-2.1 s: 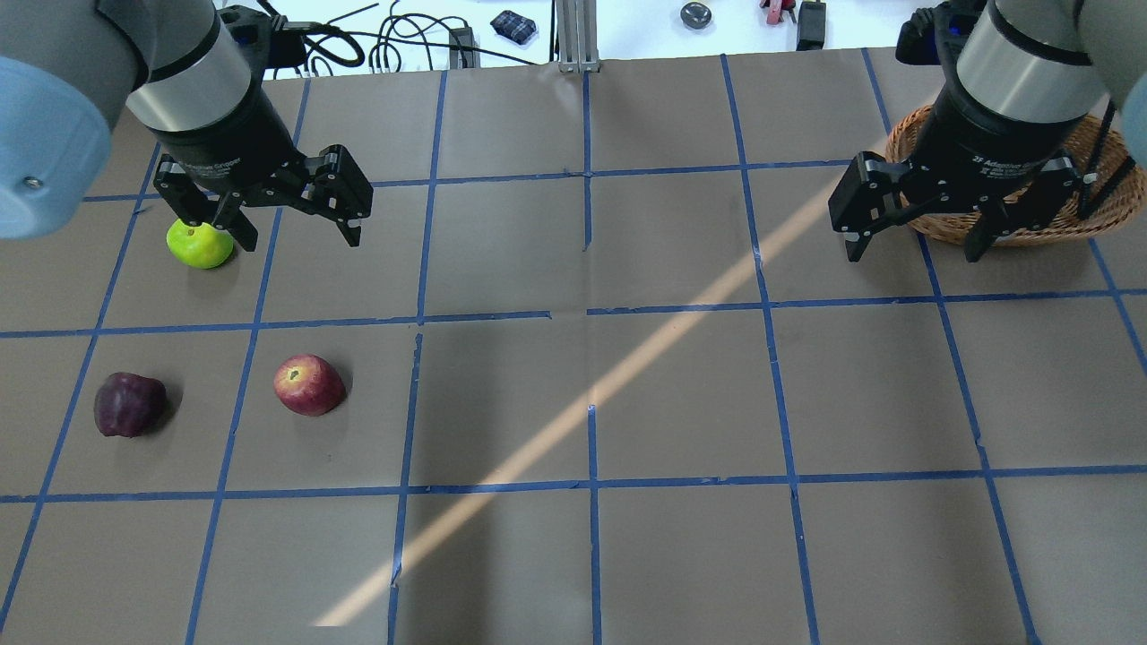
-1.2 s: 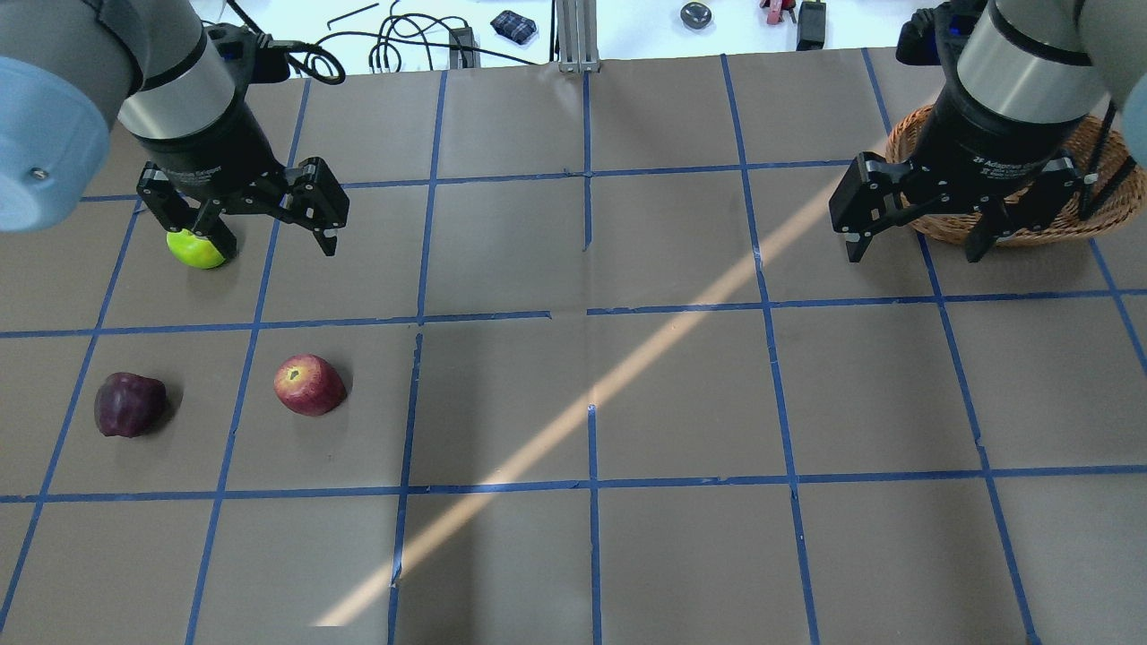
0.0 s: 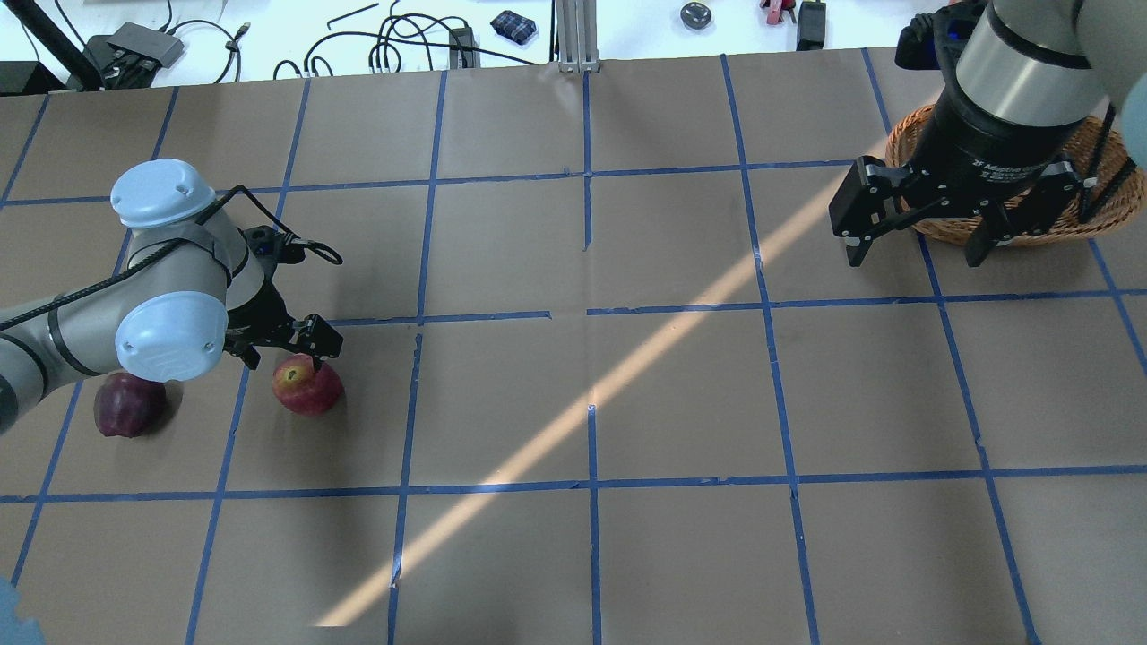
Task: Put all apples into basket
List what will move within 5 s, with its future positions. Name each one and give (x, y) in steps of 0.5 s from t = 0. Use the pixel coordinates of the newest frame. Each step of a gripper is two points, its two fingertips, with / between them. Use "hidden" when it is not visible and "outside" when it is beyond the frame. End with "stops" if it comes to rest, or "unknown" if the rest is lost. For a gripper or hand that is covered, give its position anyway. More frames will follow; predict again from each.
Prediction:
red apple: (306, 385) (298, 389) (298, 389) (299, 389) (325, 361) (419, 314) (547, 295) (582, 309) stops
robot's left gripper: (260, 363)/(323, 366) (275, 375)/(336, 378) (272, 368)/(334, 371) (276, 380)/(336, 383) (300, 363)/(349, 362) (403, 304)/(453, 288) (531, 300)/(579, 280) (555, 312)/(606, 292) (489, 270)/(551, 247) (319, 259)/(389, 253) (156, 314)/(224, 327)
robot's right gripper: (856, 257)/(963, 257) (856, 258)/(964, 258) (854, 255)/(962, 256) (853, 255)/(961, 256) (853, 255)/(961, 255) (854, 254)/(961, 254) (855, 253)/(962, 253) (847, 250)/(951, 252) (796, 238)/(888, 241) (678, 242)/(757, 249) (588, 266)/(658, 275)

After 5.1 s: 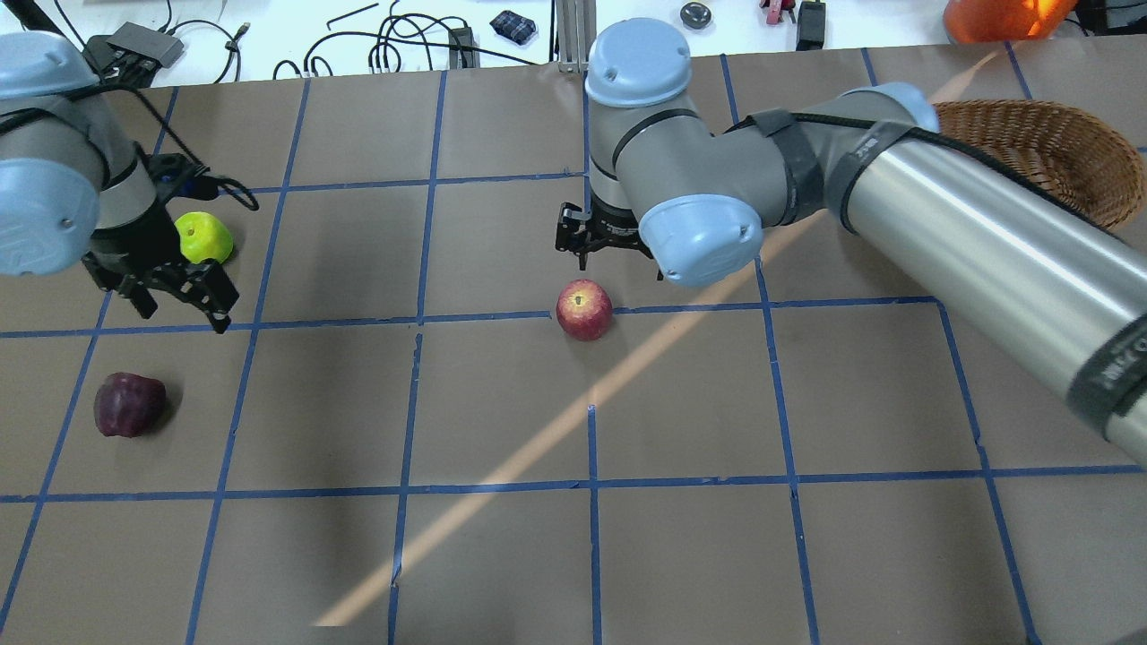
red apple: (584, 310) (584, 310) (593, 295) (604, 278) (687, 222) (884, 165) (1032, 158) (1075, 168) stops
dark purple apple: (131, 405) (131, 405) (131, 408) (131, 412) (132, 405) (214, 363) (354, 321) (502, 319) (566, 316) (574, 305) (567, 291)
robot's left gripper: (139, 321)/(207, 334) (87, 362)/(144, 373) (112, 371)/(160, 389) (127, 393)/(173, 410) (130, 402)/(169, 415) (196, 354)/(242, 359) (353, 319)/(405, 309) (513, 319)/(562, 301) (547, 331)/(593, 313) (543, 303)/(597, 276) (486, 269)/(542, 240)
robot's right gripper: (580, 270)/(649, 280) (557, 298)/(621, 307) (555, 313)/(613, 322) (563, 304)/(613, 311) (647, 222)/(704, 230) (866, 158)/(928, 158) (1015, 165)/(1075, 155) (1057, 173)/(1113, 160) (1046, 184)/(1111, 170) (1062, 163)/(1134, 150) (954, 147)/(1035, 143)

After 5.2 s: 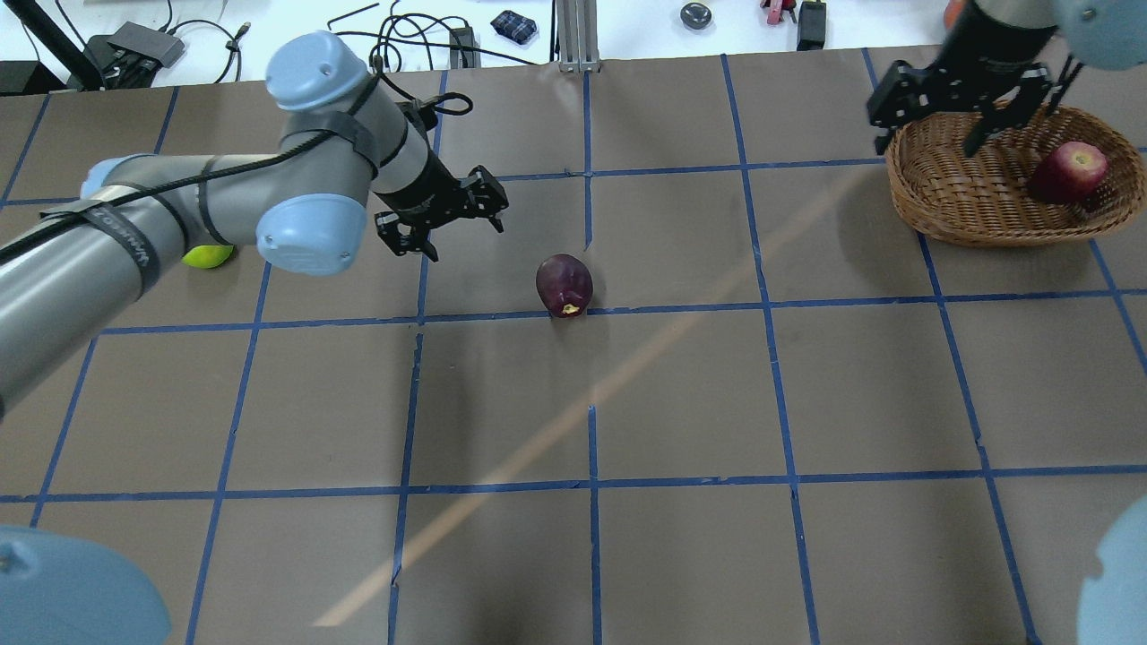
dark purple apple: (565, 285) (563, 290) (566, 296) (568, 297) (568, 297) (568, 295) (659, 264) (833, 207) (997, 156) (1011, 168) (1011, 172)
green apple: (201, 240) (201, 240) (201, 240) (201, 240) (198, 240) (202, 232) (278, 240) (414, 267) (546, 294) (584, 310) (589, 311)
robot's left gripper: (436, 254)/(495, 228) (275, 232)/(336, 219) (153, 200)/(215, 209) (159, 222)/(217, 231) (170, 242)/(225, 250) (176, 241)/(224, 248) (226, 238)/(276, 241) (370, 267)/(425, 258) (521, 306)/(575, 294) (563, 326)/(624, 315) (545, 299)/(611, 285)
robot's right gripper: (873, 151)/(954, 154) (672, 210)/(748, 215) (578, 261)/(647, 262) (541, 280)/(606, 283) (535, 295)/(597, 296) (538, 297)/(593, 298) (587, 250)/(643, 252) (802, 150)/(866, 154) (965, 151)/(1029, 147) (984, 166)/(1043, 159) (996, 172)/(1054, 166)

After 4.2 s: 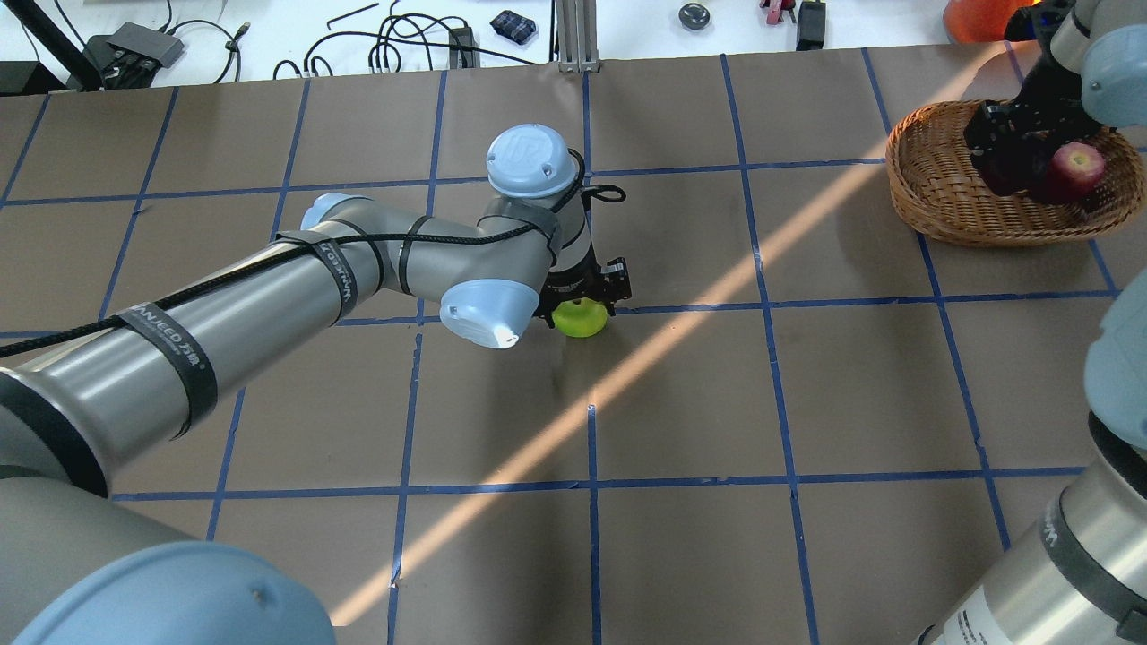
green apple: (581, 310) (586, 311) (592, 312) (593, 312) (593, 312) (593, 312) (593, 312) (593, 312) (593, 312) (610, 296) (691, 229)
robot's left gripper: (555, 321)/(608, 311) (563, 312)/(625, 300) (513, 295)/(585, 280) (414, 309)/(501, 293) (310, 280)/(399, 269) (281, 275)/(374, 269) (282, 272)/(373, 271) (278, 270)/(370, 269) stops
robot's right gripper: (980, 161)/(1041, 155) (991, 172)/(1049, 165) (998, 170)/(1067, 163) (993, 154)/(1065, 147) (823, 150)/(896, 151) (628, 215)/(698, 223) (566, 267)/(632, 272) (564, 304)/(627, 309) (565, 311)/(627, 317) (573, 306)/(626, 311) (658, 220)/(716, 232)

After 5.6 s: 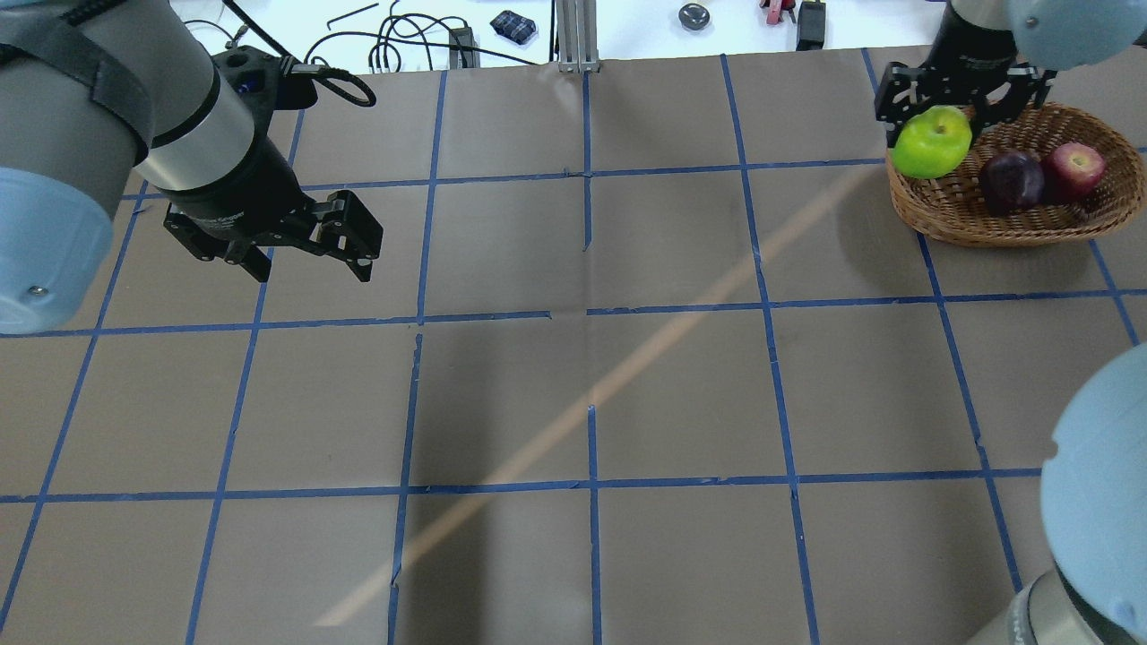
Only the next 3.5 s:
green apple: (932, 142) (977, 155) (979, 168) (963, 182) (954, 190) stops
robot's right gripper: (895, 142)/(963, 144) (945, 155)/(1008, 151) (948, 166)/(1009, 162) (950, 160)/(1022, 155) (933, 148)/(1020, 145) (827, 158)/(923, 161) (798, 223)/(899, 222) (807, 253)/(907, 255)

